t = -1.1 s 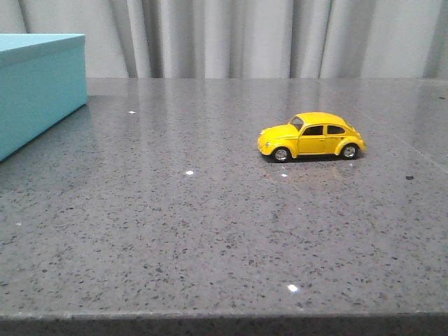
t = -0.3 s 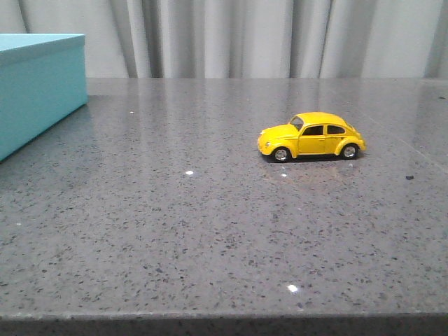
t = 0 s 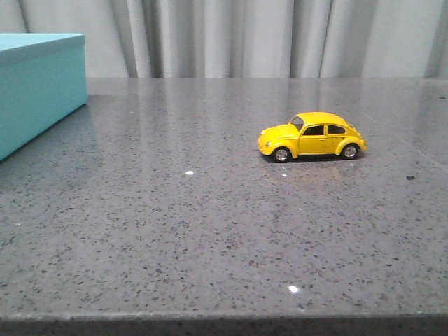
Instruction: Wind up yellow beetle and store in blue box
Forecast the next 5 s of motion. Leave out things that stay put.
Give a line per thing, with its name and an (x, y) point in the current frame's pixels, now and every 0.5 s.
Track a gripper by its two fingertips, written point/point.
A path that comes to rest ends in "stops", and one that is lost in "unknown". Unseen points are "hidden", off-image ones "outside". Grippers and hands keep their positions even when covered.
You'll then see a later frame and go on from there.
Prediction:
yellow toy beetle car: (312, 137) (312, 137) (312, 137) (312, 137) (312, 137) (312, 137) (312, 137) (312, 137) (313, 137) (333, 136) (352, 134)
robot's right gripper: outside outside outside outside outside (328, 22)/(382, 35) (285, 91)/(337, 98) (284, 112)/(335, 117) (287, 117)/(339, 122) (318, 117)/(371, 120) (387, 113)/(444, 110)

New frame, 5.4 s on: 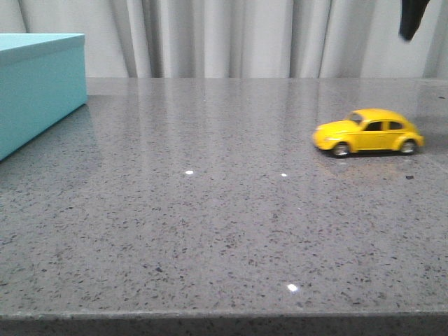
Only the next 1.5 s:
yellow toy beetle car: (368, 133) (103, 142) (60, 145) (60, 145)
robot's right gripper: (399, 36)/outside (410, 5)/outside outside outside

